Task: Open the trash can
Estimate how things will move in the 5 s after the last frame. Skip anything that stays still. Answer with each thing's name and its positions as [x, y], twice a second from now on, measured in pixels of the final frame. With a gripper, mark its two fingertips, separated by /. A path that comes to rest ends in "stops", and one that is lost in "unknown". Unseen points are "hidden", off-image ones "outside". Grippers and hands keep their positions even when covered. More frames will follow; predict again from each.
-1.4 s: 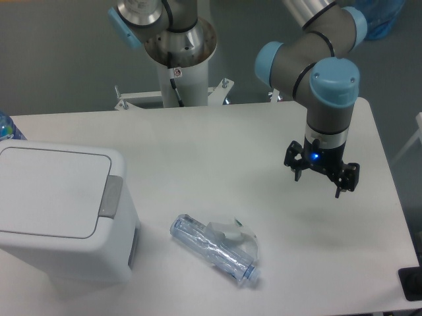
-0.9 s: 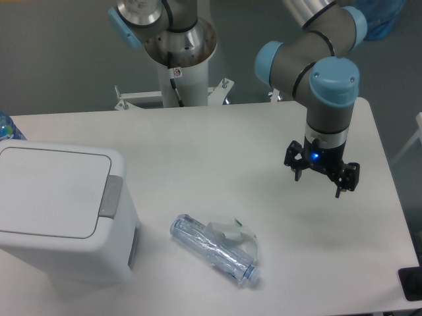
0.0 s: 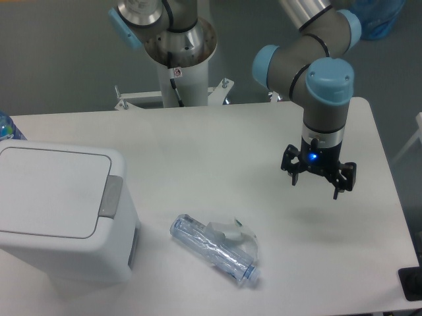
white trash can lid: [50, 192] [50, 192] [50, 192] [50, 192] [50, 192] [50, 192] [50, 192] [44, 187] [33, 182] [18, 177] [3, 172]
gripper: [336, 196]/[298, 183] [341, 200]/[297, 194] [334, 207]/[286, 203] [276, 201]/[223, 192] [190, 207]/[138, 191] [163, 210]/[114, 193] [160, 216]/[112, 199] [161, 218]/[113, 201] [161, 219]/[113, 202] [169, 218]/[119, 201] [269, 222]/[221, 210]

